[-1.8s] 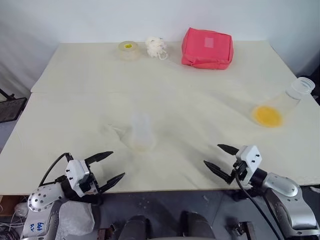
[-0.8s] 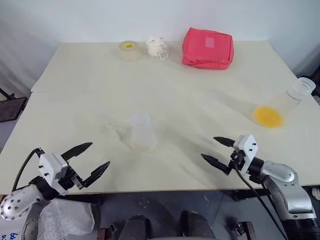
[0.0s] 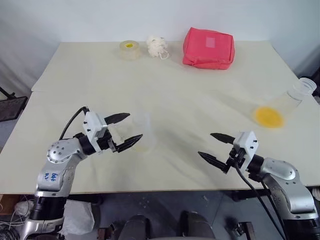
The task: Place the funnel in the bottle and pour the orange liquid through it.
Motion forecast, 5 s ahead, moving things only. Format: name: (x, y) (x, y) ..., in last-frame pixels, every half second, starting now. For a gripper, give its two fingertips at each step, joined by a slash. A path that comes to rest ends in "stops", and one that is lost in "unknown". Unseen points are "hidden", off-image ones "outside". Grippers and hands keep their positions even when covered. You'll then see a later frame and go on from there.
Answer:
translucent conical flask: (142, 133) (144, 129) (159, 110) (173, 117) (179, 119) (176, 119) (177, 119) stops
clear plastic funnel: (117, 131) (117, 131) (117, 131) (117, 131) (117, 131) (113, 132) (115, 131) (118, 130) (115, 130) (109, 128) (114, 110)
left gripper: (130, 114)/(143, 134) (139, 112)/(148, 127) (158, 94)/(165, 109) (173, 101)/(180, 120) (172, 100)/(176, 122) (132, 98)/(141, 119) (87, 119)/(106, 134) (88, 122)/(109, 136) (102, 120)/(116, 129) (103, 123)/(108, 126) (109, 105)/(111, 107)
right gripper: (210, 134)/(198, 152) (211, 133)/(198, 151) (217, 130)/(203, 147) (222, 131)/(206, 147) (222, 131)/(207, 148) (215, 131)/(204, 152) (205, 130)/(198, 152) (199, 131)/(193, 152) (198, 133)/(192, 154) (200, 134)/(193, 156) (204, 132)/(196, 153)

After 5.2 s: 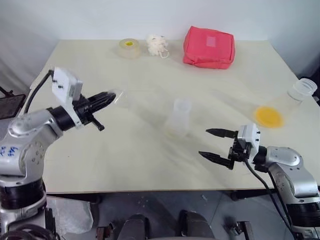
clear plastic funnel: (119, 98) (148, 79) (171, 70) (171, 80) (171, 89) (170, 92) (174, 97) (176, 100) (180, 99) (183, 100) (184, 100)
left gripper: (114, 93)/(116, 95) (143, 77)/(145, 79) (164, 69)/(166, 72) (166, 79)/(167, 81) (167, 90)/(169, 91) (165, 91)/(166, 94) (169, 97)/(170, 99) (170, 98)/(172, 101) (174, 97)/(176, 100) (177, 93)/(180, 98) (166, 85)/(169, 90)
right gripper: (206, 130)/(198, 151) (212, 128)/(202, 149) (216, 128)/(204, 148) (216, 130)/(203, 150) (215, 133)/(201, 152) (215, 133)/(202, 151) (216, 128)/(201, 146) (219, 116)/(203, 137) (224, 114)/(207, 136) (225, 113)/(208, 135) (232, 109)/(214, 130)

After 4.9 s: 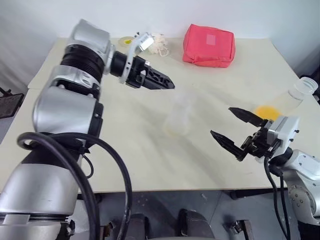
clear plastic funnel: (183, 100) (185, 100) (184, 100) (182, 100) (181, 99) (181, 99) (180, 99) (179, 98) (179, 97) (179, 97) (176, 97)
clear bottle for orange liquid: (285, 104) (287, 104) (286, 104) (284, 103) (283, 103) (282, 102) (281, 101) (277, 96) (242, 79) (220, 65) (219, 57)
left gripper: (173, 84)/(175, 88) (138, 87)/(147, 98) (122, 89)/(131, 110) (130, 100)/(135, 124) (132, 104)/(138, 128) (132, 104)/(138, 128) (132, 103)/(139, 128) (133, 103)/(139, 127) (136, 103)/(140, 127) stops
right gripper: (229, 109)/(210, 130) (248, 112)/(228, 130) (277, 121)/(253, 133) (302, 120)/(272, 126) (316, 102)/(284, 102) (314, 95)/(284, 94) (312, 87)/(283, 86) (300, 79)/(274, 81) (250, 62)/(228, 76) (207, 55)/(195, 77) (194, 59)/(189, 81)

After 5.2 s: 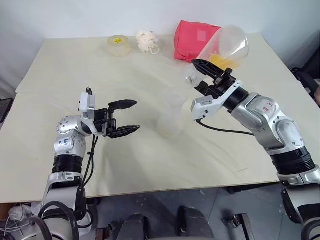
clear bottle for orange liquid: (219, 54) (217, 52) (213, 50) (212, 49) (209, 46) (207, 44) (208, 46) (222, 60) (255, 83) (261, 97) (261, 97)
left gripper: (138, 102)/(140, 127) (138, 102)/(141, 126) (138, 101)/(141, 125) (138, 101)/(141, 125) (138, 101)/(141, 125) (138, 100)/(141, 124) (139, 99)/(142, 122) (139, 96)/(144, 119) (139, 95)/(145, 115) (138, 91)/(146, 111) (137, 94)/(145, 113)
right gripper: (191, 61)/(189, 83) (187, 62)/(188, 82) (183, 62)/(186, 83) (182, 64)/(186, 83) (180, 65)/(185, 82) (177, 66)/(184, 82) (180, 65)/(185, 82) (206, 62)/(199, 79) (275, 66)/(250, 68) (283, 77)/(255, 78) (280, 68)/(252, 74)

